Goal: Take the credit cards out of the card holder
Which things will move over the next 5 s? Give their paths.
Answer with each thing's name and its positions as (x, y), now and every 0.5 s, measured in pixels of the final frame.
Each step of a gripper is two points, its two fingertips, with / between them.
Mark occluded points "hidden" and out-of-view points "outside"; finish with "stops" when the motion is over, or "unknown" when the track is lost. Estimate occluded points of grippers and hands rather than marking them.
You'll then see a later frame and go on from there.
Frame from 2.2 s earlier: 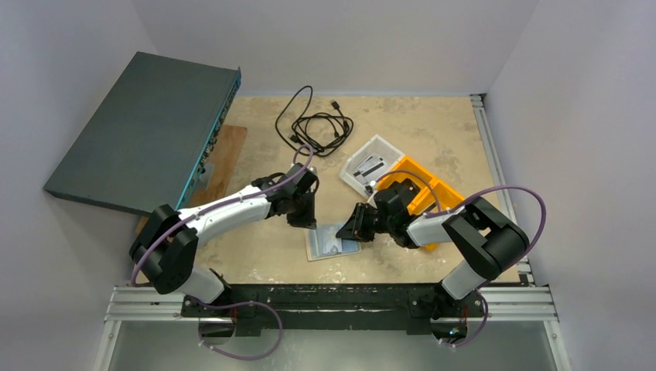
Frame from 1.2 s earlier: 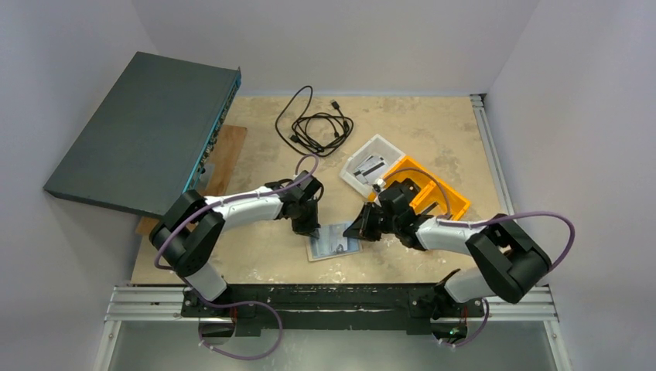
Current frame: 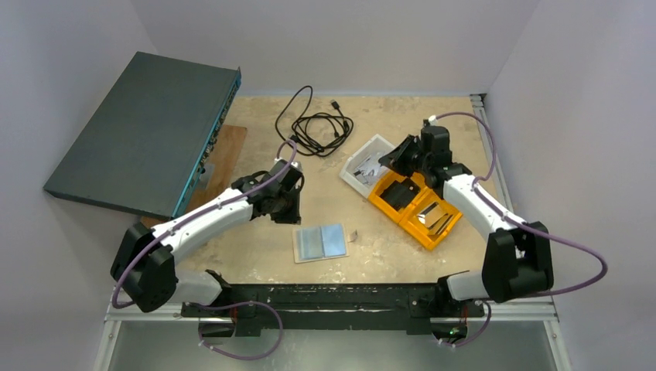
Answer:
robot's left gripper: (297, 222)/(299, 222) (294, 220)/(298, 220) (288, 227)/(294, 227) (273, 227)/(278, 226) (274, 234)/(279, 232) (289, 239)/(294, 238) (303, 245)/(307, 244) (306, 246)/(306, 246) (307, 240)/(307, 240) (304, 237)/(304, 237) (310, 237)/(310, 237)
robot's right gripper: (380, 160)/(380, 160) (376, 156)/(378, 157) (359, 158)/(369, 163) (316, 229)/(330, 228) (311, 240)/(324, 237) (321, 237)/(322, 237) (321, 238)/(321, 238) (320, 238)/(321, 238) (321, 236)/(328, 236) (320, 232)/(331, 232) (315, 228)/(329, 228)

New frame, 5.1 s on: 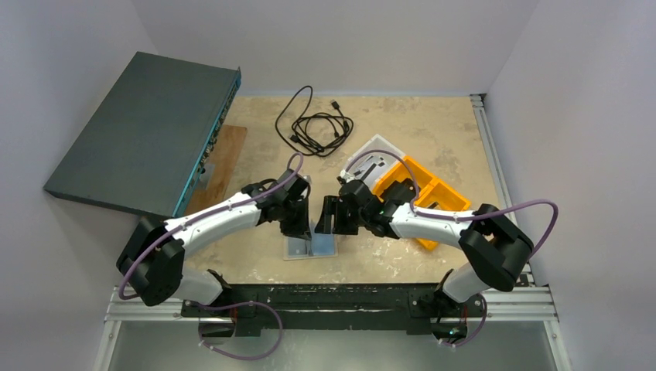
robot's right gripper: (316, 230)/(330, 231) (317, 229)/(331, 230) (319, 229)/(334, 230) (324, 228)/(334, 229) (326, 235)/(332, 235) (319, 233)/(326, 232) (318, 237)/(327, 236) (318, 238)/(327, 237) (317, 240)/(327, 239) (312, 240)/(323, 240) (306, 236)/(316, 237)

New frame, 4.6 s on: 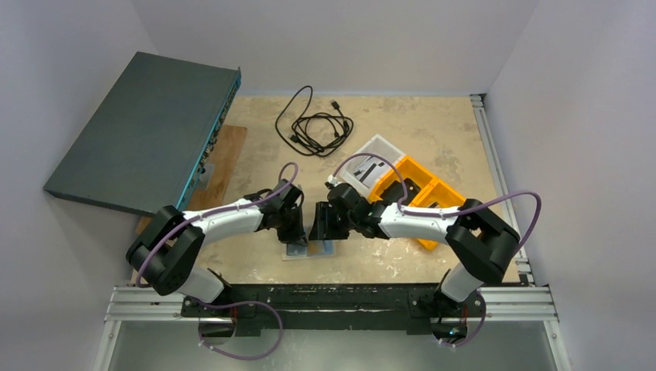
light blue card holder: (309, 242) (303, 243) (296, 244) stops
gold credit card: (315, 241) (309, 242) (299, 243) (288, 243) stops
robot's left gripper: (306, 243)/(306, 243) (298, 242)/(298, 242) (280, 240)/(280, 240) (268, 243)/(268, 243) (273, 239)/(273, 239) (273, 241)/(273, 241) (277, 238)/(277, 238) (278, 237)/(278, 237) (278, 237)/(278, 237) (277, 240)/(277, 240) (276, 242)/(276, 242)
robot's right gripper: (310, 238)/(320, 238) (305, 236)/(315, 237) (293, 232)/(302, 233) (270, 237)/(280, 238) (278, 233)/(289, 234) (288, 238)/(293, 238) (290, 239)/(293, 240) (290, 239)/(294, 240) (291, 240)/(292, 240) (292, 236)/(292, 236) (295, 236)/(295, 236)

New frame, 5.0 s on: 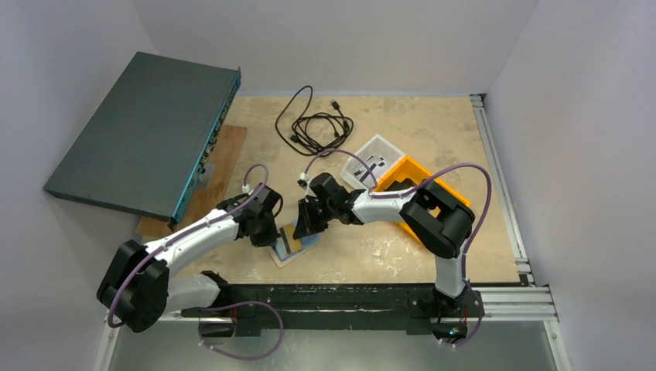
gold credit card: (291, 240) (292, 241) (292, 242) (291, 242) (291, 242) (296, 241) (304, 238) (316, 224) (349, 206) (400, 199) (426, 214)
robot's left gripper: (275, 243)/(275, 243) (287, 228)/(288, 228) (300, 223)/(300, 223) (301, 223)/(301, 223) (302, 223)/(302, 223) (304, 222)/(304, 222) (304, 222)/(304, 222) (302, 217)/(302, 217) (293, 200)/(303, 198) (290, 203)/(303, 201) (289, 205)/(302, 203)
robot's right gripper: (295, 236)/(295, 236) (296, 238)/(296, 238) (295, 241)/(295, 241) (293, 242)/(293, 242) (294, 241)/(294, 241) (299, 239)/(299, 239) (307, 235)/(307, 235) (318, 222)/(318, 222) (348, 200)/(348, 200) (410, 196)/(410, 196) (442, 209)/(442, 209)

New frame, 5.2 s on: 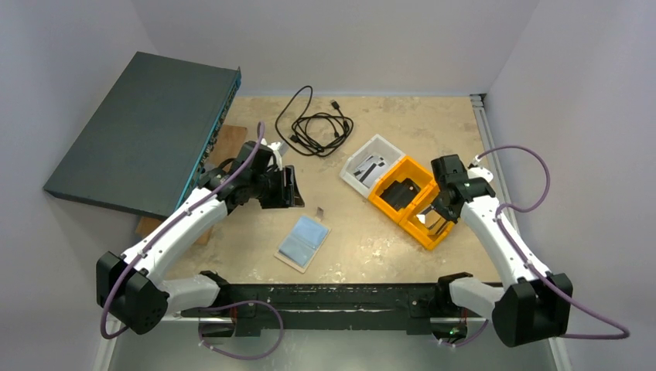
robot's left gripper: (289, 205)/(302, 203) (288, 207)/(301, 205) (288, 207)/(301, 205) (282, 210)/(296, 209) (265, 224)/(280, 220) (258, 237)/(273, 231) (255, 240)/(270, 233) (254, 240)/(268, 234) (256, 239)/(271, 233) (272, 238)/(282, 233) (287, 241)/(287, 241)
robot's right gripper: (445, 212)/(445, 212) (440, 211)/(444, 215) (433, 196)/(445, 204) (405, 180)/(424, 189) (337, 194)/(359, 194) (306, 217)/(327, 210) (297, 229)/(311, 220) (293, 245)/(304, 237) (296, 251)/(300, 248) (304, 245)/(304, 245) (306, 246)/(306, 246)

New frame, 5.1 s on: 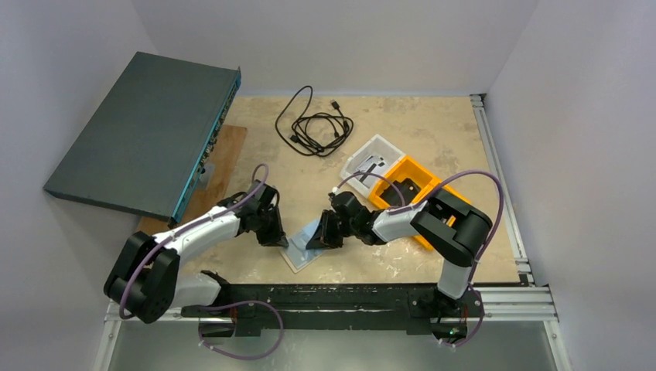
robot's left gripper: (288, 244)/(288, 244) (295, 243)/(295, 243) (309, 235)/(309, 235) (313, 232)/(315, 231) (270, 217)/(281, 213) (261, 233)/(272, 229) (268, 239)/(277, 236) (285, 245)/(287, 244) (294, 235)/(295, 235) (292, 234)/(293, 234) (300, 233)/(301, 233)
robot's right gripper: (307, 247)/(307, 247) (300, 242)/(305, 245) (308, 228)/(319, 231) (312, 233)/(324, 232) (289, 249)/(302, 241) (294, 257)/(305, 250) (297, 252)/(298, 251) (302, 246)/(302, 246) (299, 245)/(299, 245) (299, 244)/(299, 244) (296, 234)/(304, 233)

